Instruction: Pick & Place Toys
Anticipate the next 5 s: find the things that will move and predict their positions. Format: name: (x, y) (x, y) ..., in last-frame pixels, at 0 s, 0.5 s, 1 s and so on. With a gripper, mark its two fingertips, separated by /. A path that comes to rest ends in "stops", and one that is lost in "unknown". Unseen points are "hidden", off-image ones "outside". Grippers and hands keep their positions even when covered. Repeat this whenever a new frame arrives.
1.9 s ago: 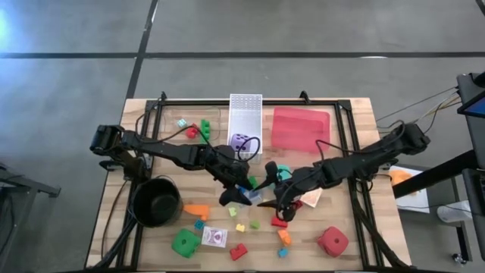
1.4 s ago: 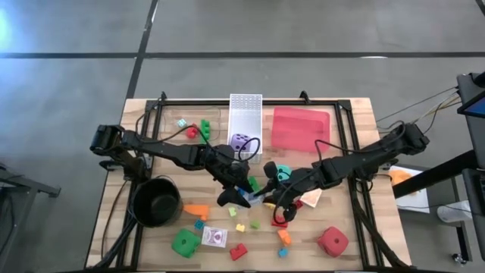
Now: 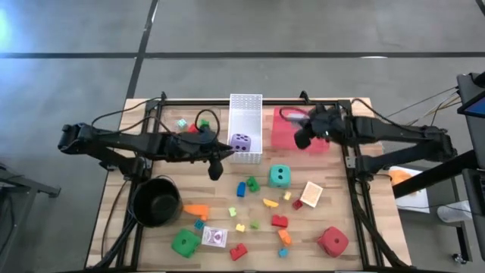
blue playing card box: (298, 118) hidden hidden hidden hidden (296, 132) stops
robot's left gripper: (233, 148)/(234, 151) (222, 152)/(223, 156) (221, 153)/(222, 156) (218, 154)/(219, 158) (218, 154)/(219, 158) (218, 154)/(219, 158) (218, 154)/(219, 158) (218, 154)/(219, 158) (219, 155)/(221, 159) (223, 156)/(224, 159) (222, 161)/(223, 165)
robot's right gripper: (299, 123)/(302, 121) (300, 120)/(302, 119) (289, 125)/(291, 124) (290, 124)/(292, 124) (295, 126)/(298, 127) (295, 128)/(301, 129) (296, 128)/(304, 130) (298, 129)/(306, 130) (298, 135)/(305, 131) (296, 165)/(300, 158) (290, 174)/(298, 170)

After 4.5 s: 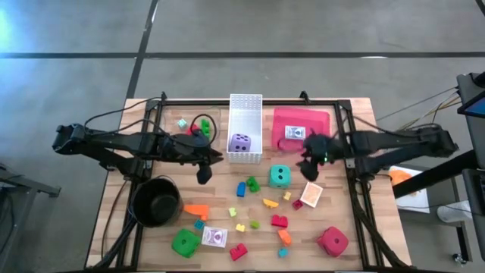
large teal die: (280, 176) (280, 176) (280, 176) (280, 176) (280, 176) (279, 176) (276, 176) (275, 177) (274, 175) (274, 160) (272, 136)
robot's right gripper: (296, 165)/(300, 158) (290, 174)/(298, 170) (285, 174)/(293, 170) (281, 175)/(288, 170) (279, 176)/(289, 169) (277, 180)/(291, 173) (272, 181)/(285, 175) (276, 180)/(280, 178) (279, 180)/(281, 178) (283, 164)/(284, 163) (281, 140)/(281, 139)

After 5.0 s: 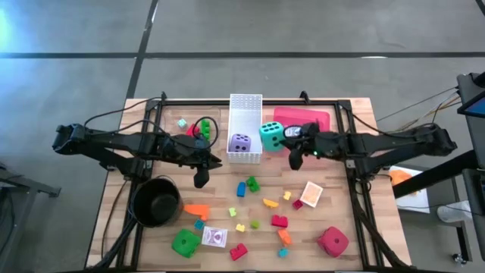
large teal die: (272, 136) (261, 120) (249, 116) (247, 120) (246, 124) (246, 125) (246, 125) (246, 121) stops
robot's right gripper: (281, 140)/(281, 139) (269, 124)/(270, 123) (256, 117)/(257, 117) (252, 119)/(252, 118) (252, 123)/(252, 122) (252, 125)/(253, 125) (251, 127)/(251, 127) (252, 122)/(252, 122) (252, 119)/(252, 119) (252, 121)/(252, 120) (252, 125)/(252, 124)

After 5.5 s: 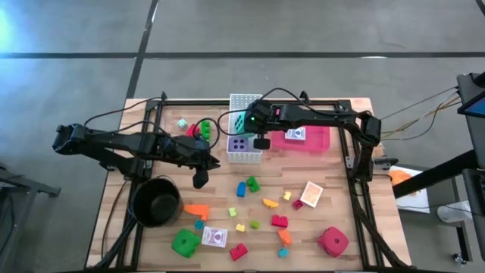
robot's left gripper: (219, 163)/(220, 166) (219, 163)/(220, 166) (219, 163)/(220, 166) (219, 163)/(220, 166) (219, 163)/(220, 166) (219, 163)/(220, 166) (231, 163)/(232, 167) (236, 160)/(237, 163) (236, 159)/(237, 163) (236, 159)/(237, 163) (241, 158)/(242, 162)
robot's right gripper: (253, 128)/(253, 128) (253, 129)/(253, 128) (252, 135)/(253, 125) (252, 135)/(253, 123) (251, 134)/(253, 122) (263, 154)/(266, 141) (280, 190)/(283, 176) (299, 203)/(301, 190) (298, 209)/(295, 195) (298, 211)/(295, 197) (298, 210)/(296, 201)

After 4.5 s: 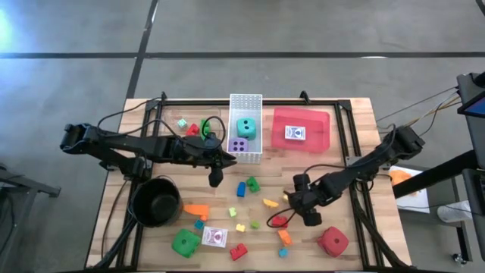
small dark red block: hidden hidden hidden hidden (277, 196) (274, 194) (267, 188) (262, 186) (259, 187) stops
robot's left gripper: (236, 159)/(237, 163) (241, 158)/(242, 162) (242, 158)/(242, 162) (248, 168)/(247, 172) (263, 184)/(262, 188) (266, 186)/(263, 200) (267, 183)/(264, 202) (267, 181)/(266, 198) (267, 182)/(267, 196) (267, 186)/(266, 195) (266, 187)/(266, 196)
robot's right gripper: (298, 211)/(295, 197) (298, 211)/(296, 200) (295, 209)/(294, 203) (282, 211)/(282, 204) (275, 201)/(276, 194) (274, 199)/(275, 191) (265, 191)/(266, 184) (260, 190)/(261, 183) (257, 189)/(258, 182) (256, 188)/(257, 181) (256, 192)/(259, 178)

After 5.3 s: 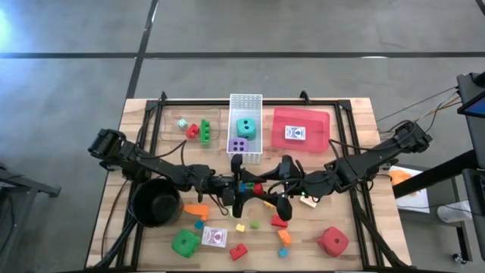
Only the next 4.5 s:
small dark red block: (258, 189) (258, 181) (255, 179) (252, 175) (228, 143) (209, 117) (197, 102) hidden hidden hidden
robot's left gripper: (266, 187)/(266, 196) (265, 179)/(266, 187) (263, 174)/(264, 184) (258, 169)/(259, 178) (230, 137)/(235, 145) (208, 111)/(214, 115) (191, 107)/(197, 110) (189, 121)/(195, 124) (190, 126)/(196, 129) (192, 133)/(197, 136)
robot's right gripper: (255, 191)/(259, 175) (256, 183)/(262, 167) (257, 183)/(263, 168) (266, 184)/(272, 169) (279, 188)/(286, 174) (278, 192)/(285, 180) stops

